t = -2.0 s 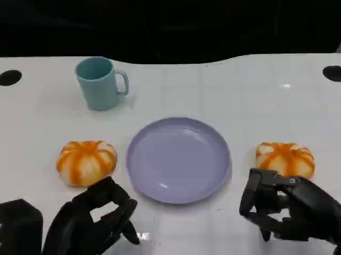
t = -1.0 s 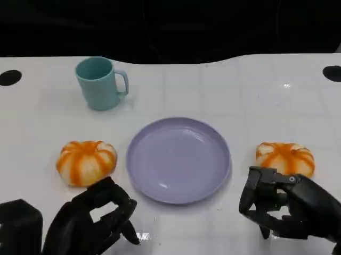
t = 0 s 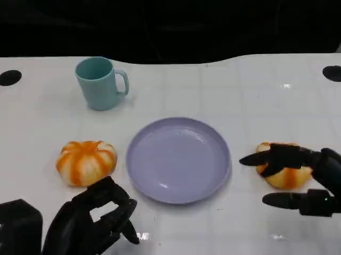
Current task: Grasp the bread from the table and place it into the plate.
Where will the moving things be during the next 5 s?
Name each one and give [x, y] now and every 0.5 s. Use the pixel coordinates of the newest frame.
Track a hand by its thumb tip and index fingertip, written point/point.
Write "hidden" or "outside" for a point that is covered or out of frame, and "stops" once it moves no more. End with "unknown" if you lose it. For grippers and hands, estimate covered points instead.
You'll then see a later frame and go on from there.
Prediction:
orange striped bread: [285, 165] [285, 165] [285, 165] [285, 165] [285, 165] [288, 159] [294, 154] [305, 155] [310, 159] [310, 164] [310, 166]
right robot hand: [263, 199]/[239, 161] [281, 196]/[252, 151] [300, 192]/[265, 141] [296, 192]/[261, 144] [293, 194]/[260, 154] [290, 183]/[265, 151] [291, 172]/[272, 147] [288, 156]/[272, 143] [275, 141]/[261, 139] [258, 130]/[246, 134] [262, 135]/[245, 130]

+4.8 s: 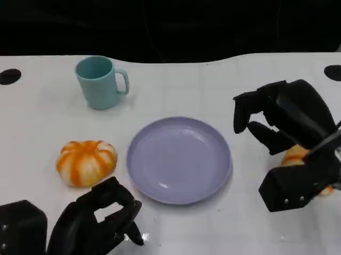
orange striped bread: [310, 166] [310, 166] [310, 166] [309, 165] [308, 157] [294, 140] [278, 126] [252, 128] [226, 129] [206, 137] [188, 154]
purple plate: [178, 160] [178, 160] [178, 160] [178, 160] [178, 160] [178, 160] [178, 160] [178, 160] [178, 160] [178, 160] [173, 155]
right robot hand: [248, 124]/[237, 132] [282, 151]/[257, 128] [312, 175]/[277, 128] [322, 183]/[295, 139] [312, 170]/[293, 137] [293, 154]/[278, 132] [274, 142]/[261, 129] [252, 145]/[241, 133] [231, 149]/[220, 138] [212, 157]/[203, 147] [199, 170]/[184, 151]

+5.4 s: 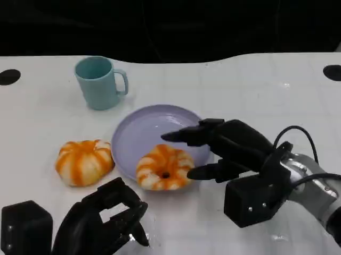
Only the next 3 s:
right robot hand: [188, 175]/[161, 137] [206, 178]/[180, 135] [225, 181]/[198, 132] [242, 191]/[221, 153] [256, 209]/[251, 207] [255, 212]/[252, 211] [255, 214]/[253, 214]

